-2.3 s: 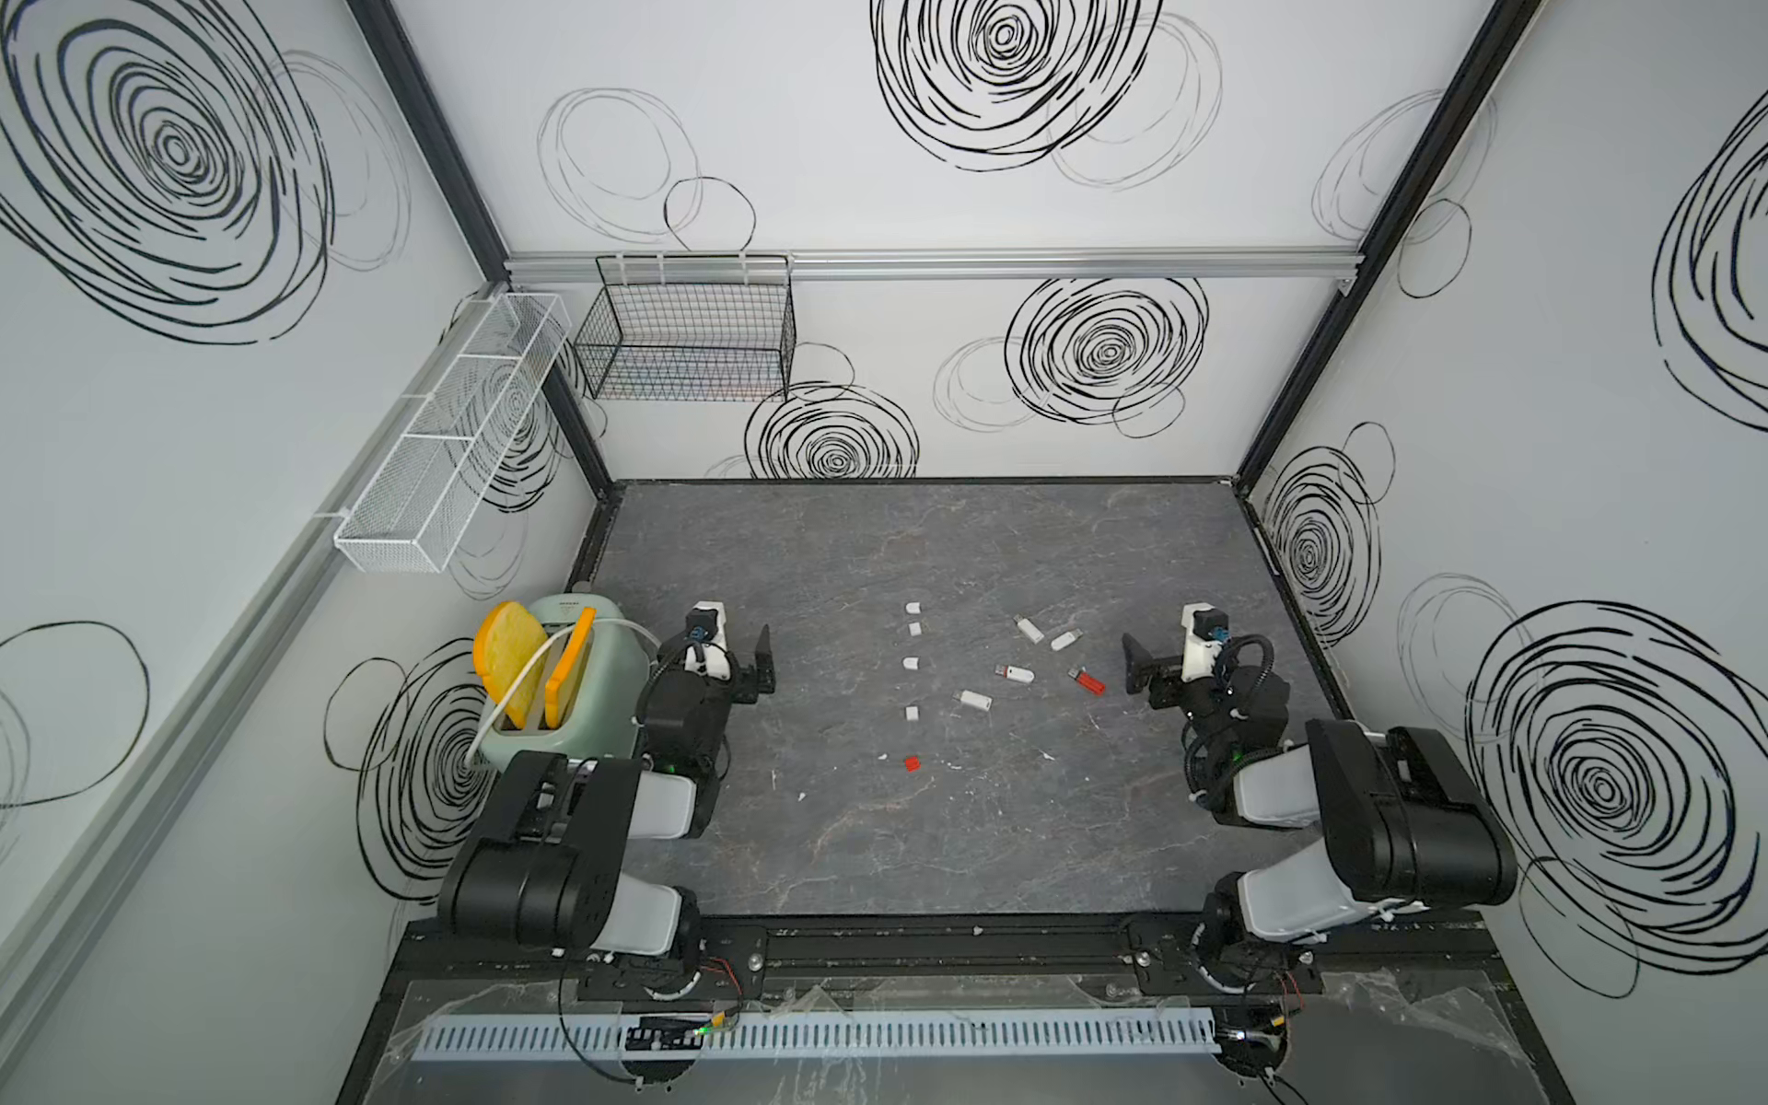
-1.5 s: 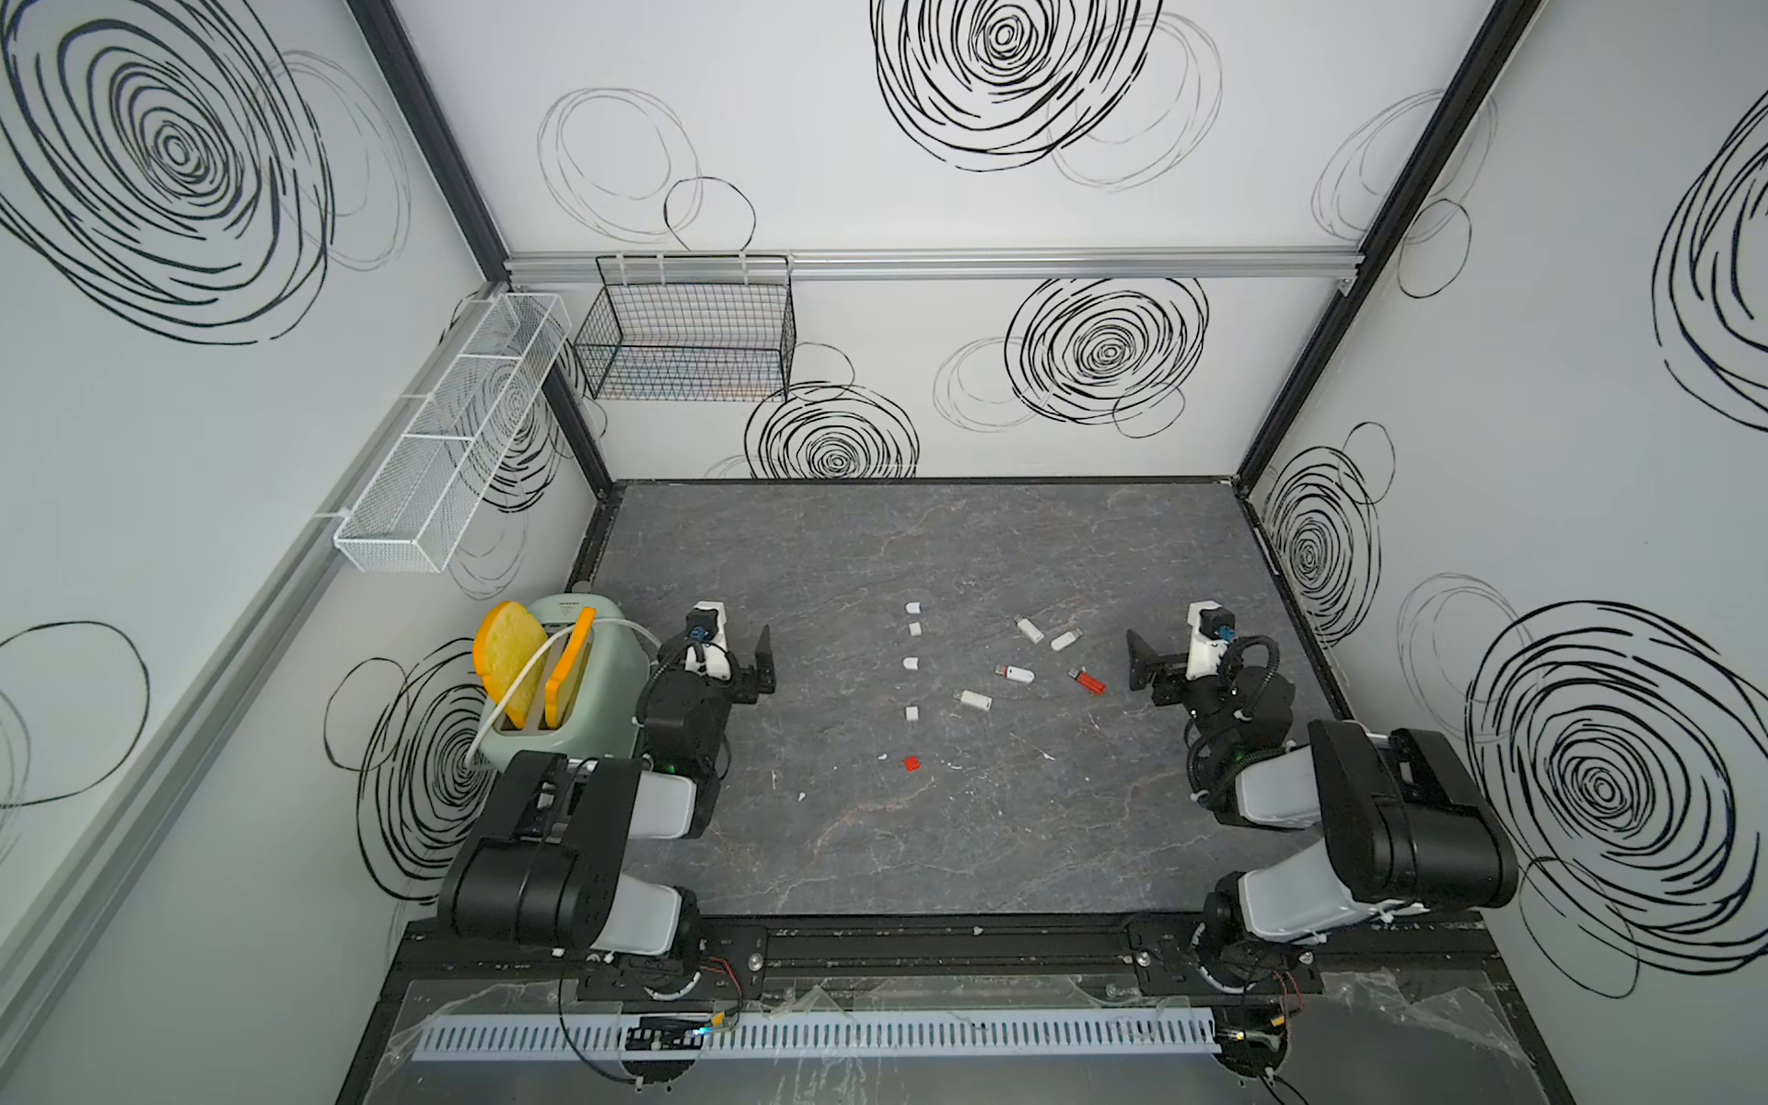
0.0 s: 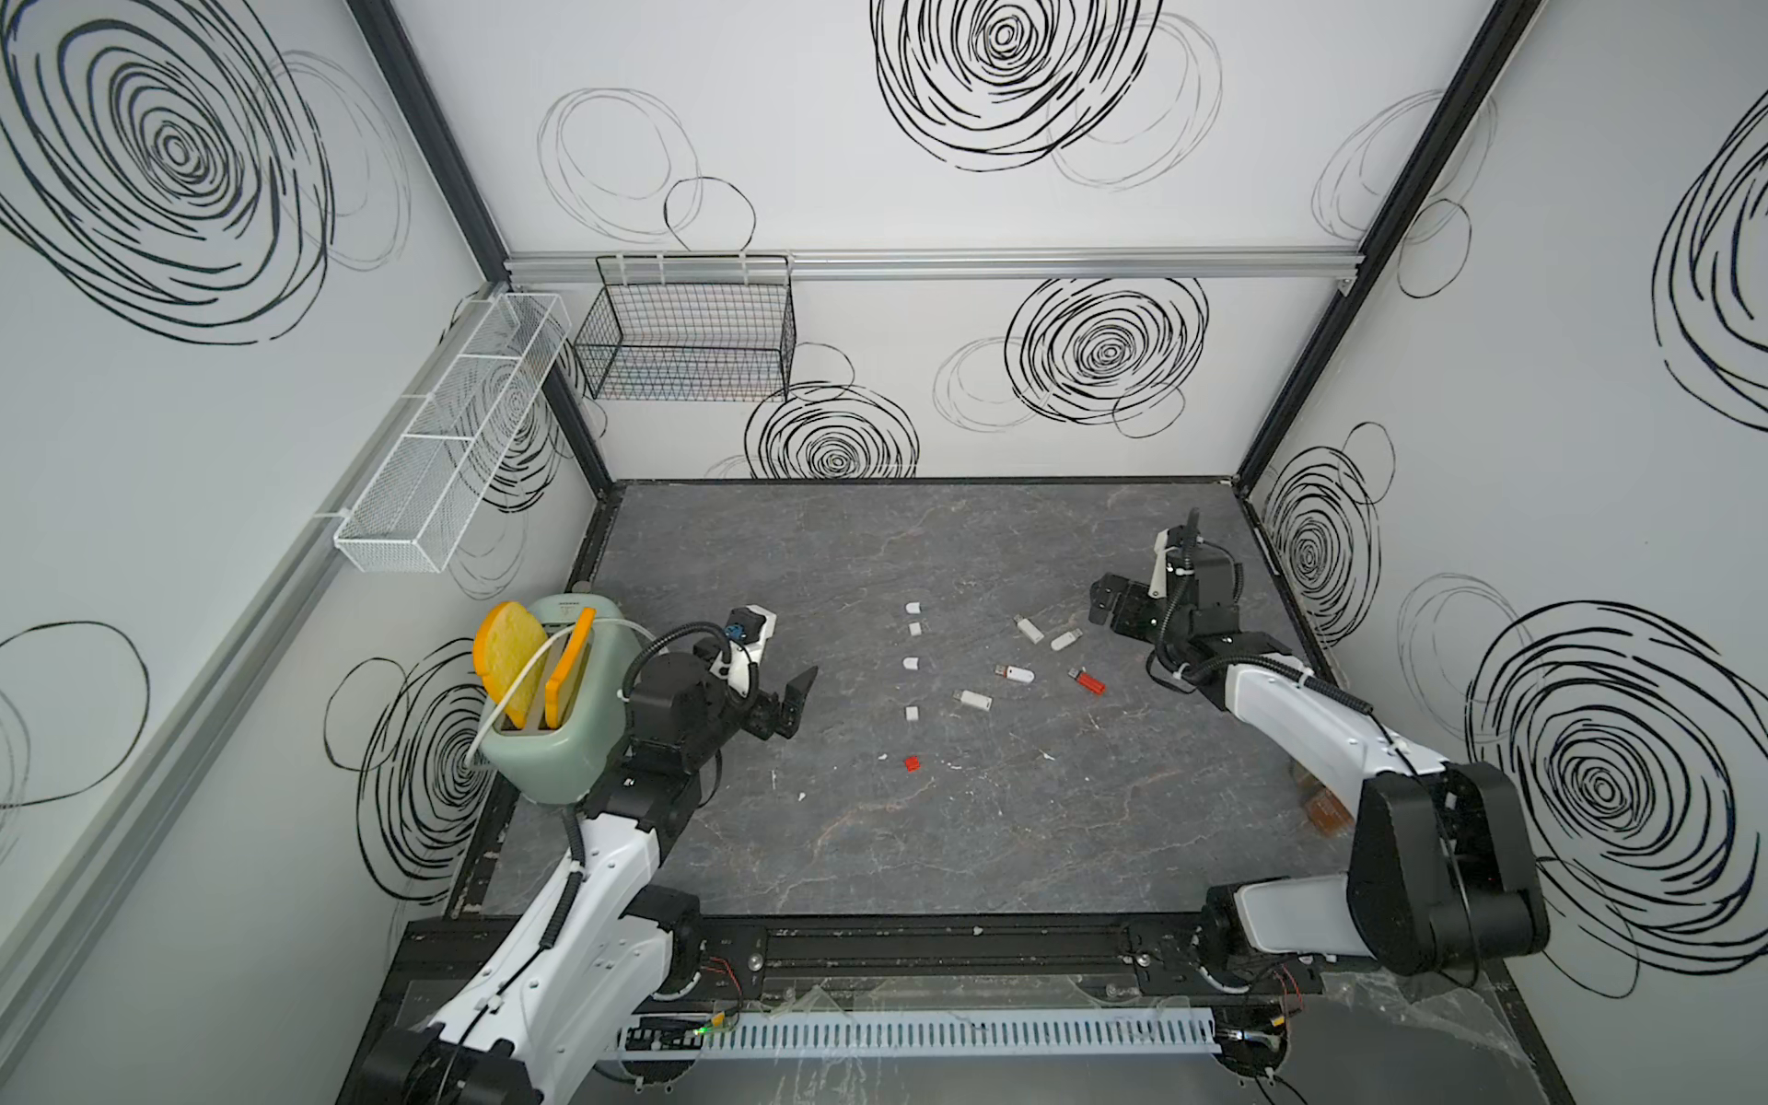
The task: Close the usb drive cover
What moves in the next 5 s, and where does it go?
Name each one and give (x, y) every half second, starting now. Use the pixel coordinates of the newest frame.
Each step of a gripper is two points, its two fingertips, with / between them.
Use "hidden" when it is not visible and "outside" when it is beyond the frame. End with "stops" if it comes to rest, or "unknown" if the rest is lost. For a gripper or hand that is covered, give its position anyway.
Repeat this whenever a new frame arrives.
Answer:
right gripper: (1088, 588)/(1122, 575) (1068, 610)/(1094, 587) (1052, 630)/(1071, 600) (1052, 641)/(1066, 616) (1052, 641)/(1066, 633) (1046, 622)/(1057, 600) (945, 592)/(958, 565) (887, 583)/(903, 554) (883, 601)/(899, 570) (891, 612)/(905, 588) (899, 622)/(908, 600)

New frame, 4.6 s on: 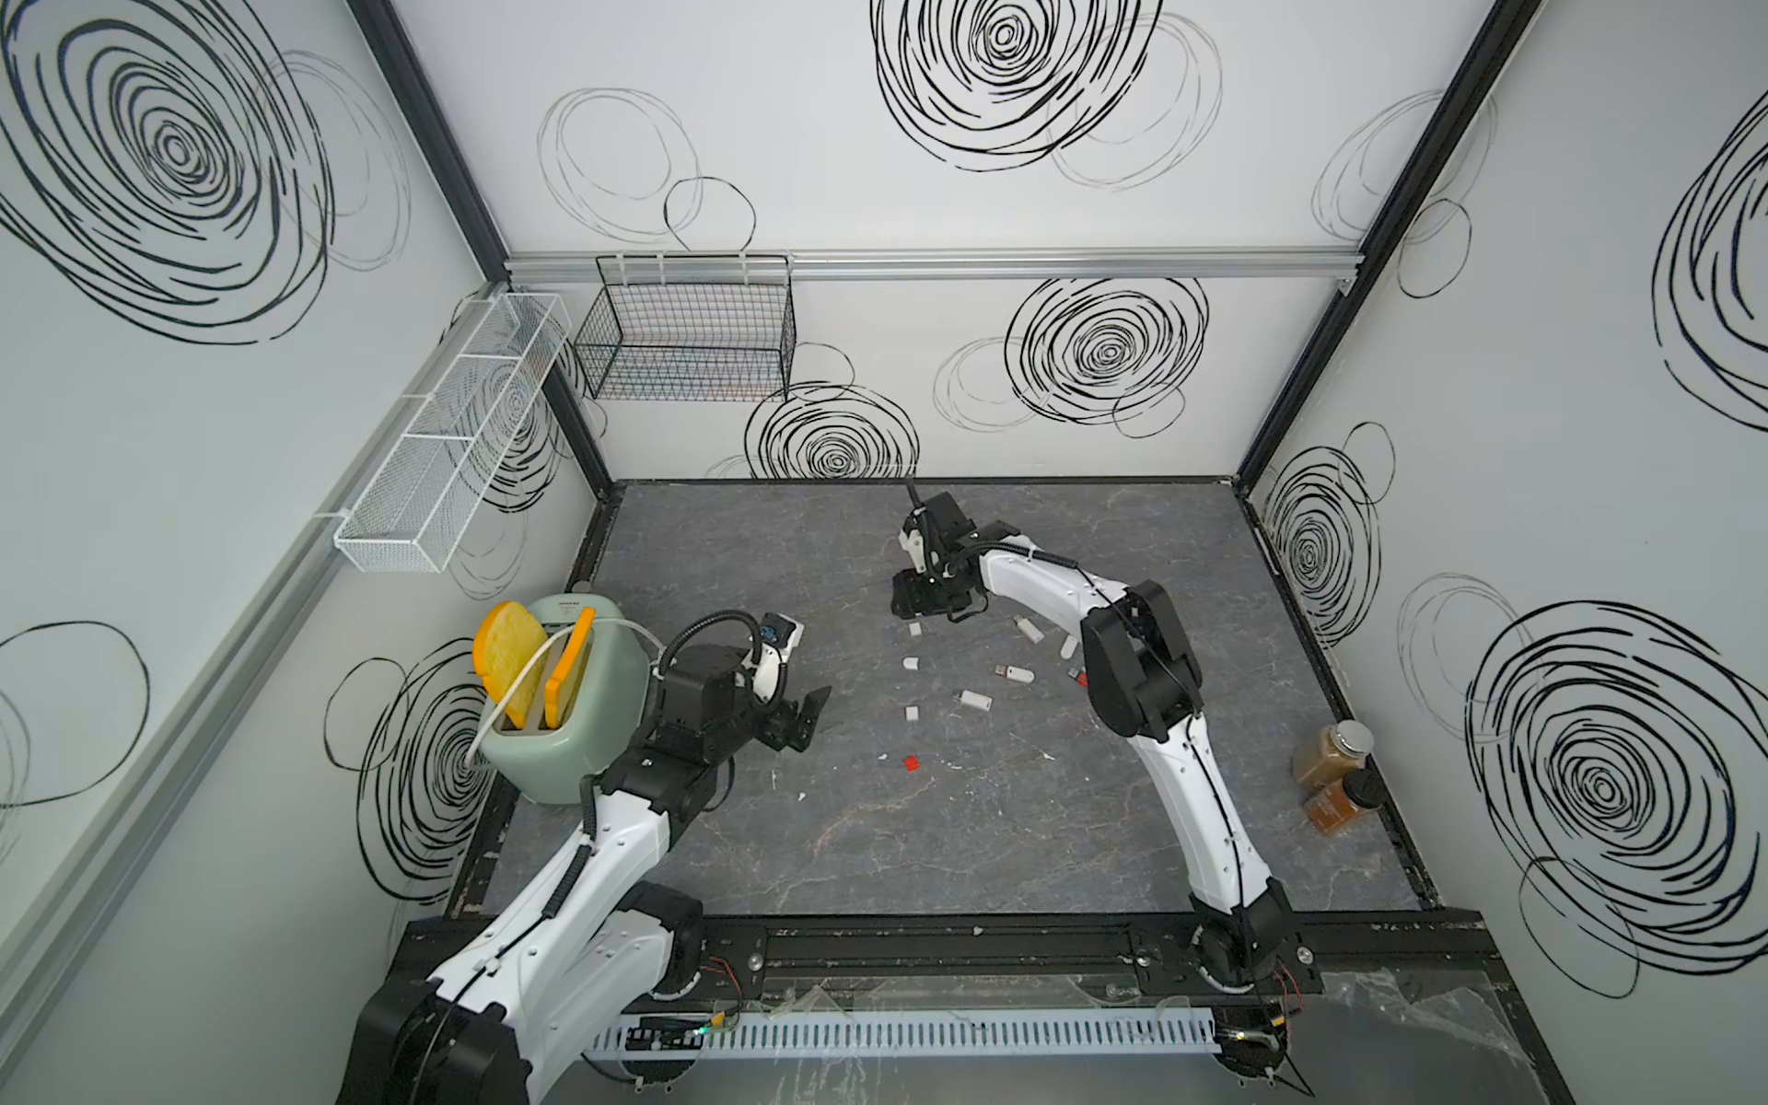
left gripper: (831, 685)/(796, 674) (831, 685)/(796, 674) (831, 685)/(796, 674) (831, 685)/(796, 674) (831, 685)/(796, 674) (850, 683)/(818, 673) (873, 680)/(845, 671) (899, 696)/(883, 683) (907, 698)/(893, 685) stops
right gripper: (892, 613)/(906, 591) (901, 624)/(909, 602) (901, 623)/(910, 605) (901, 622)/(912, 608) (901, 622)/(912, 608) (923, 626)/(931, 615) (950, 633)/(956, 624) (939, 685)/(945, 676) (919, 701)/(924, 690) (903, 702)/(909, 691) (898, 699)/(904, 691)

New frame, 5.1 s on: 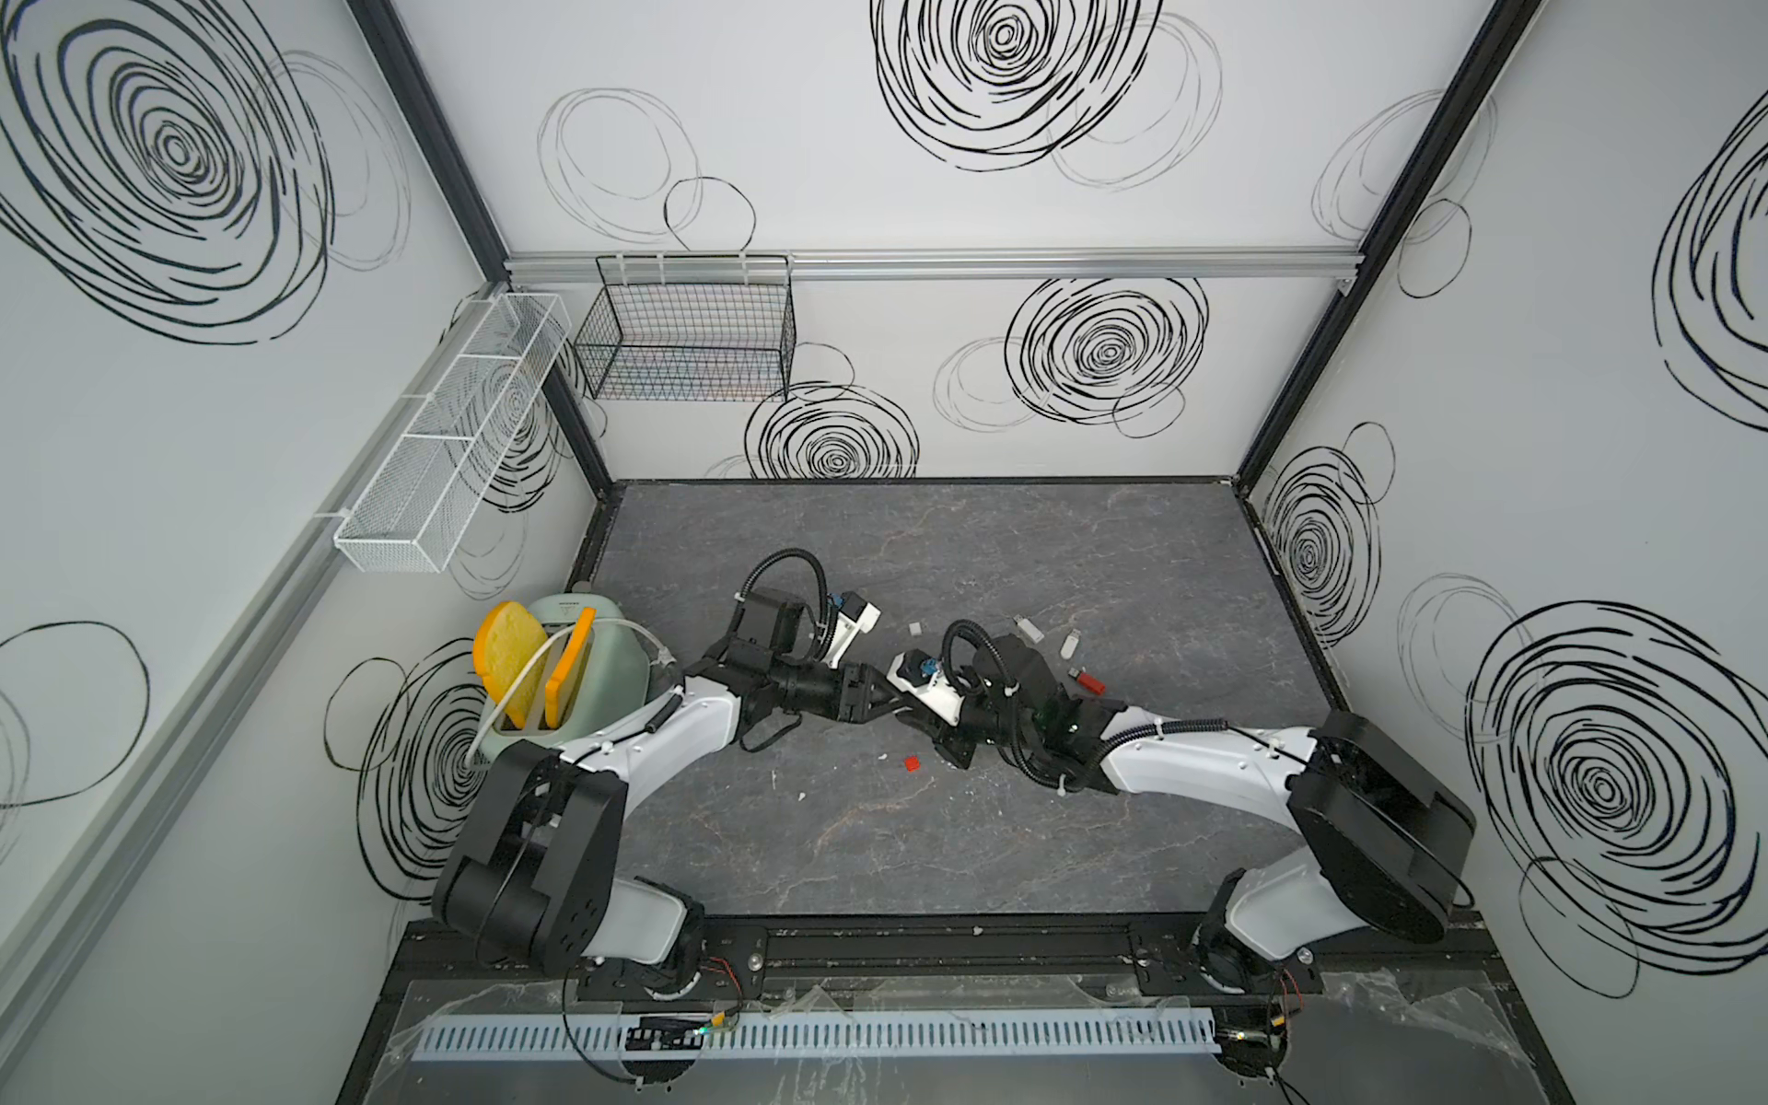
right gripper: (898, 699)/(903, 691) (897, 702)/(903, 689) (894, 710)/(905, 683) (922, 693)/(940, 661) (997, 635)/(1017, 616) (1047, 649)/(1058, 616) (1047, 644)/(1064, 619) (1052, 651)/(1068, 628) stops

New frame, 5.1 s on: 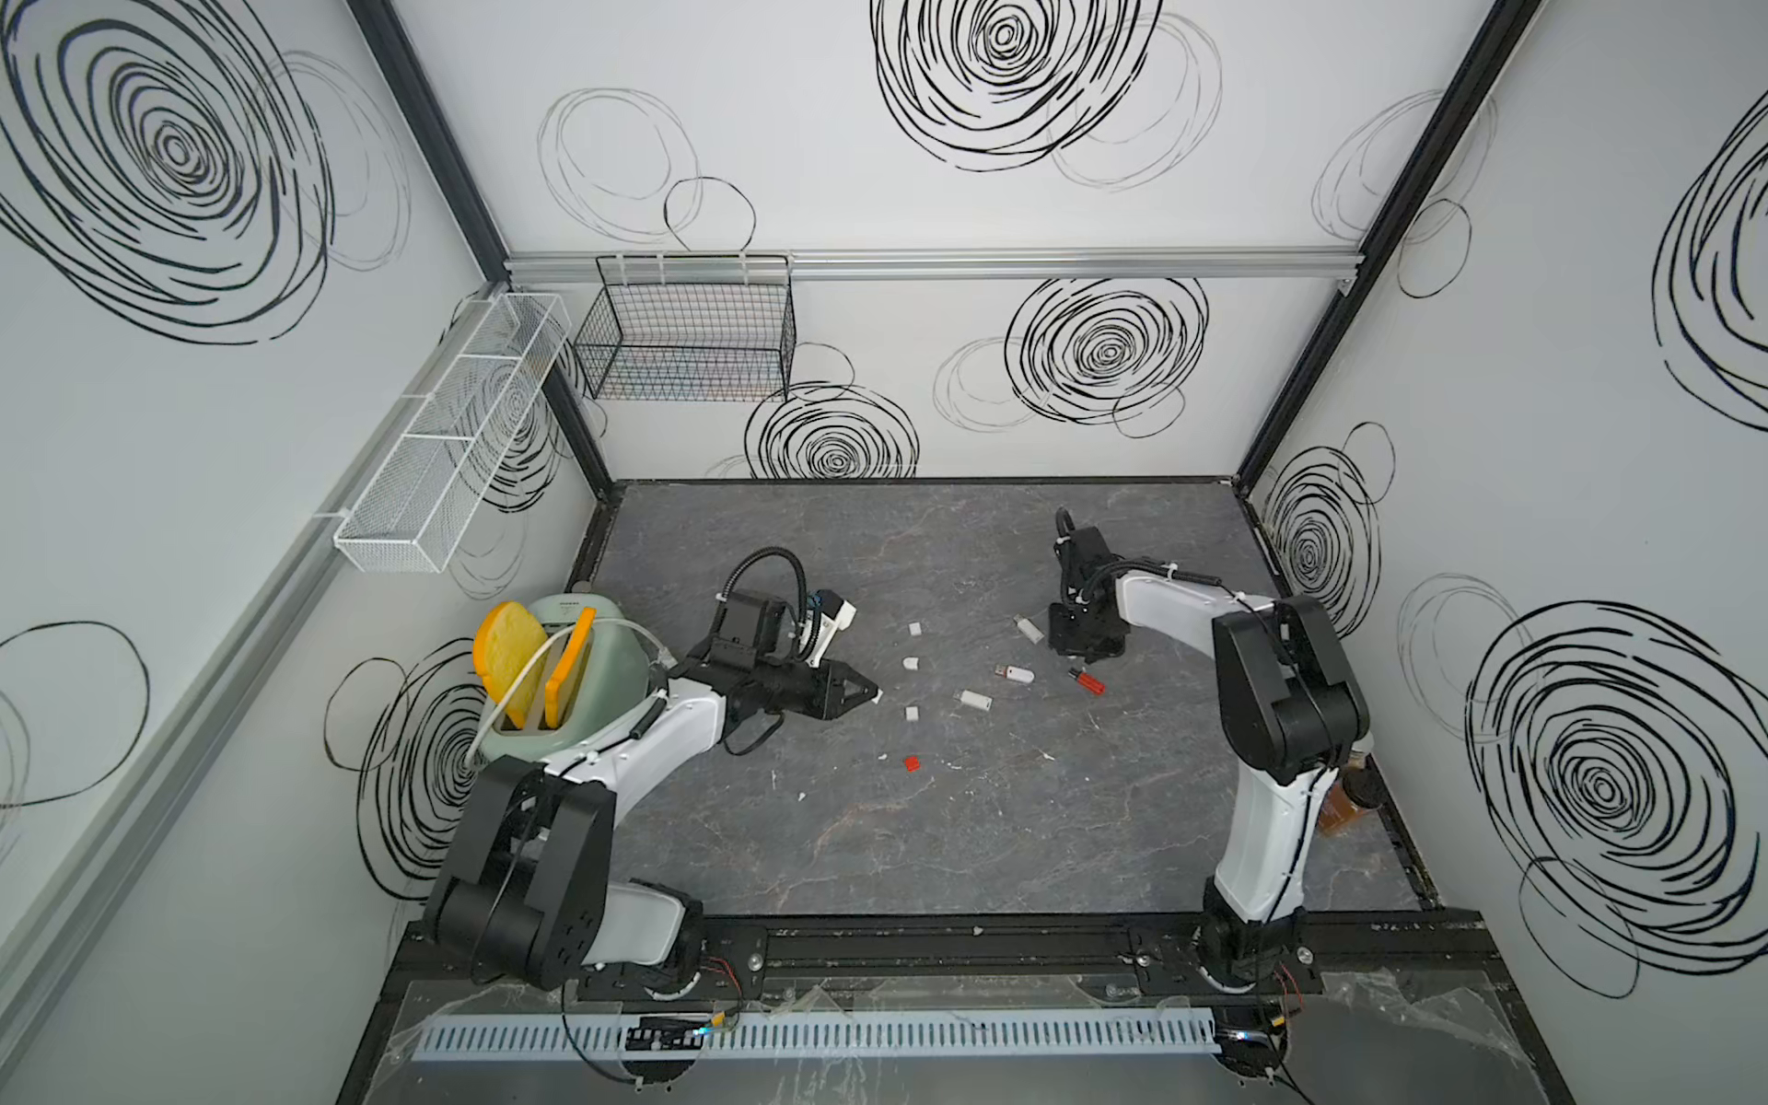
right gripper: (1058, 652)/(1069, 641) (1053, 644)/(1063, 633) (1039, 616)/(1044, 605) (961, 675)/(967, 666) (916, 712)/(922, 704) (908, 715)/(913, 707) (906, 714)/(912, 705) (906, 708)/(912, 699) (903, 702)/(909, 694) stops

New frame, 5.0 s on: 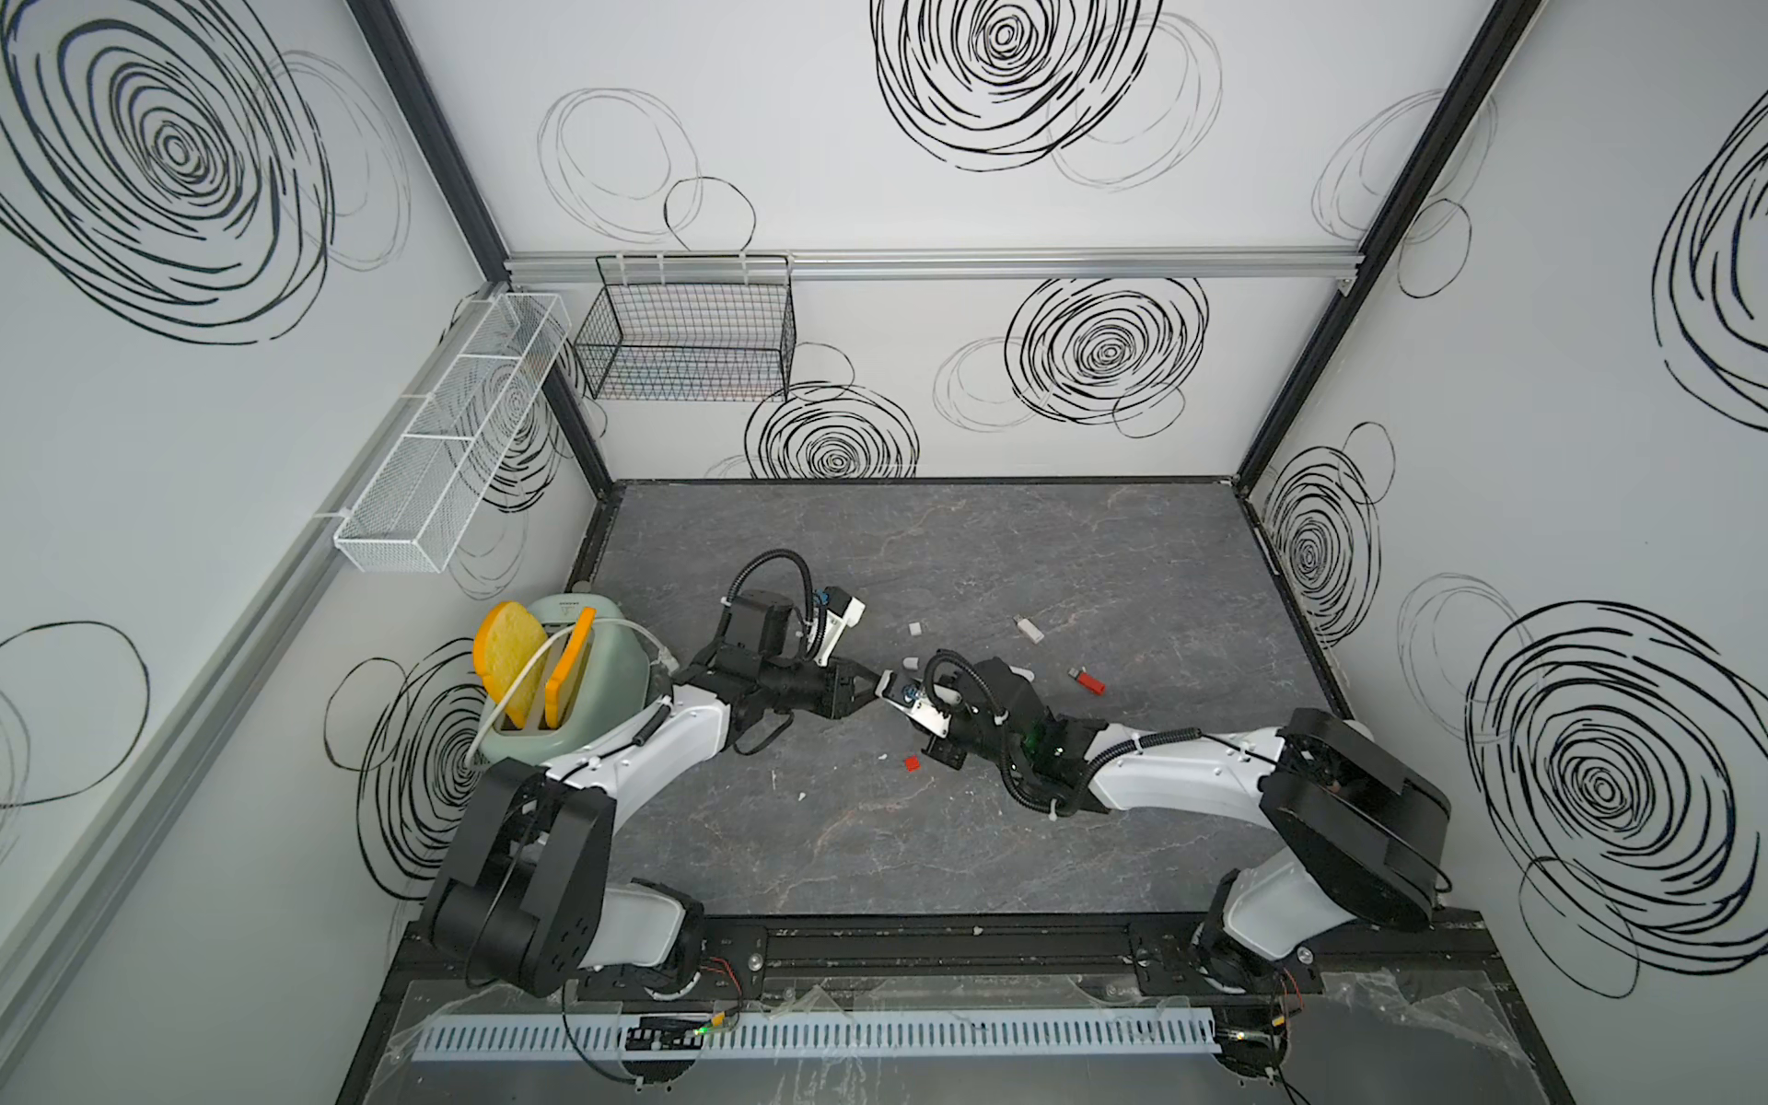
white USB drive: (892, 688) (892, 688) (892, 688) (901, 683) (920, 646) (941, 600) (951, 577) (947, 590) stops
small white USB cap: (881, 682) (881, 682) (881, 682) (890, 676) (909, 638) (930, 593) (940, 572) (937, 583) stops
left gripper: (881, 685)/(881, 677) (881, 685)/(881, 677) (884, 685)/(884, 677) (893, 676)/(891, 670) (911, 639)/(909, 633) (930, 595)/(930, 588) (940, 575)/(941, 566) (937, 586)/(939, 578) (935, 590)/(938, 581) (928, 594)/(934, 583) (919, 590)/(913, 570)
right gripper: (895, 696)/(901, 688) (895, 696)/(901, 688) (895, 698)/(903, 686) (899, 677)/(925, 645) (947, 686)/(982, 651) (1004, 704)/(1045, 671) (1038, 713)/(1083, 680) stops

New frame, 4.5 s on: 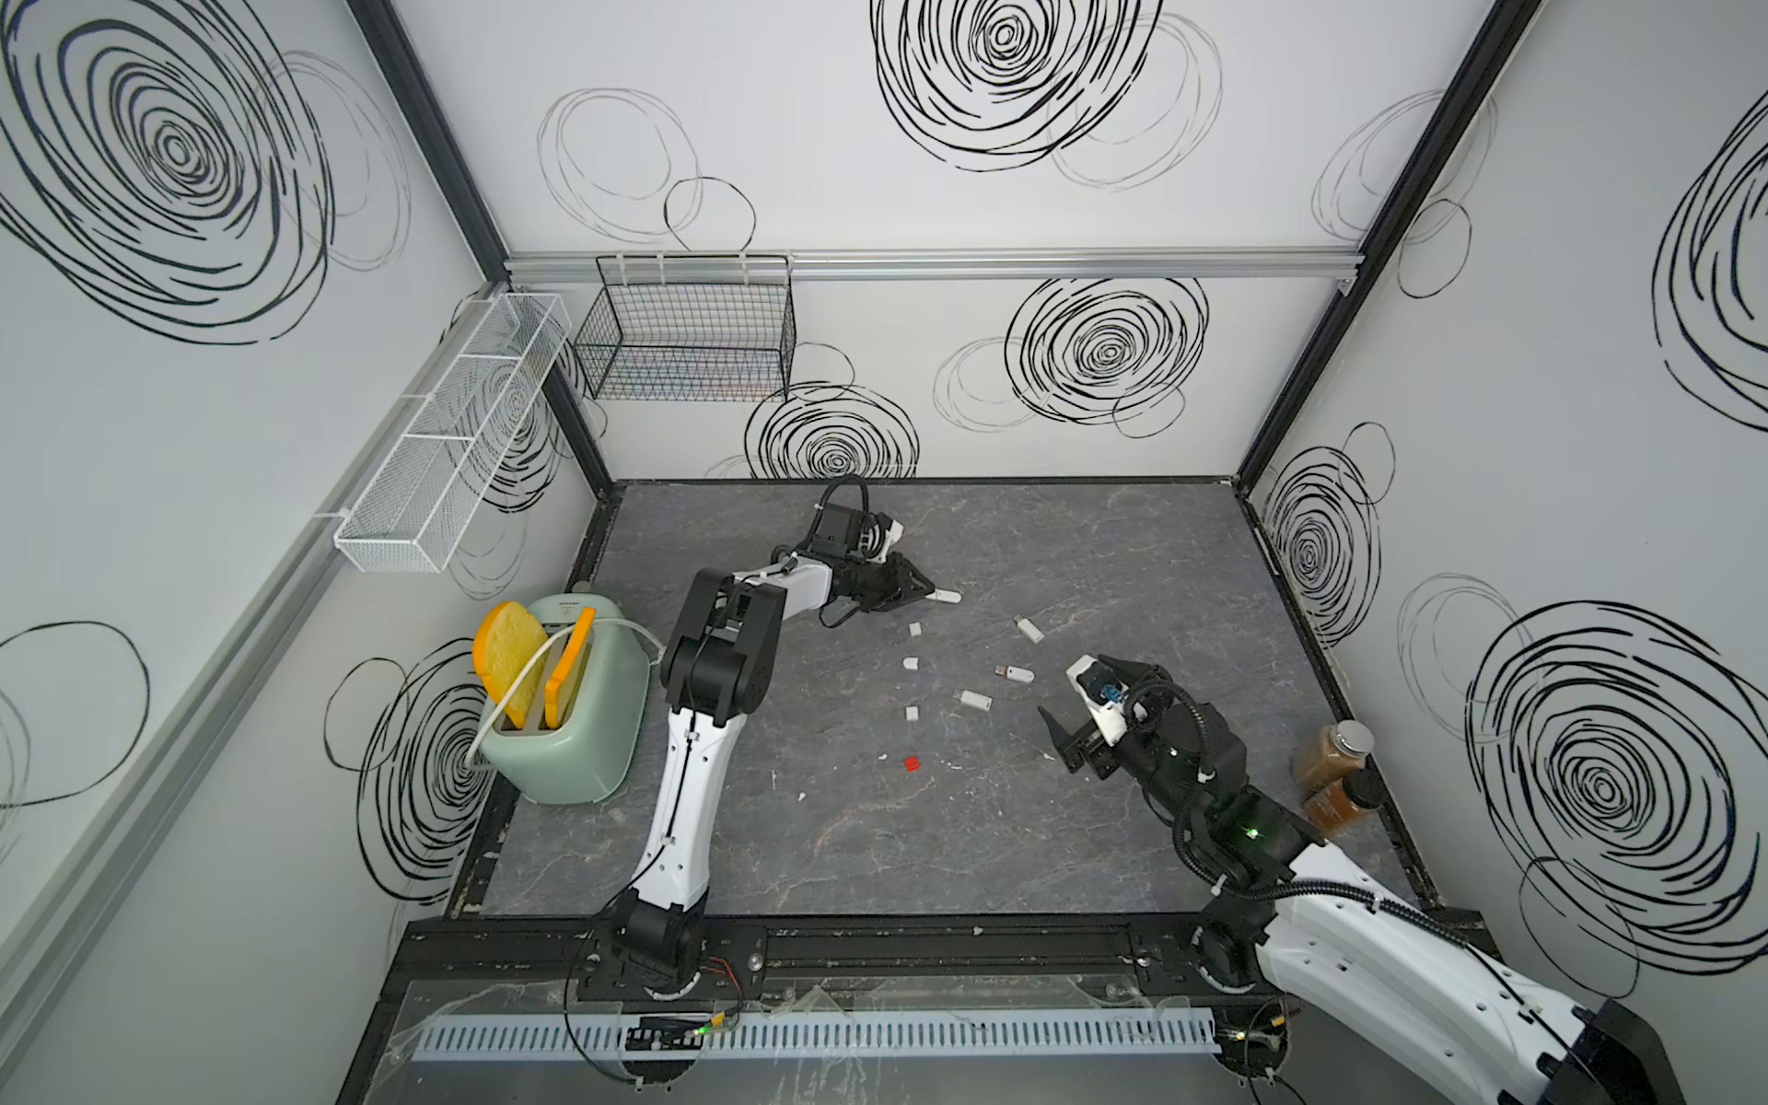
left gripper: (928, 594)/(934, 583) (919, 590)/(913, 570) (909, 586)/(892, 558) (884, 601)/(864, 581) (859, 617)/(835, 604) (834, 633)/(807, 627) stops
right gripper: (1039, 707)/(1083, 674) (1040, 704)/(1086, 671) (1042, 702)/(1088, 669) (1013, 679)/(1059, 646) (984, 656)/(1029, 622) (956, 633)/(1000, 599) (890, 602)/(923, 580) (856, 600)/(883, 575) (851, 608)/(876, 581) (859, 618)/(883, 591) (869, 628)/(893, 601)

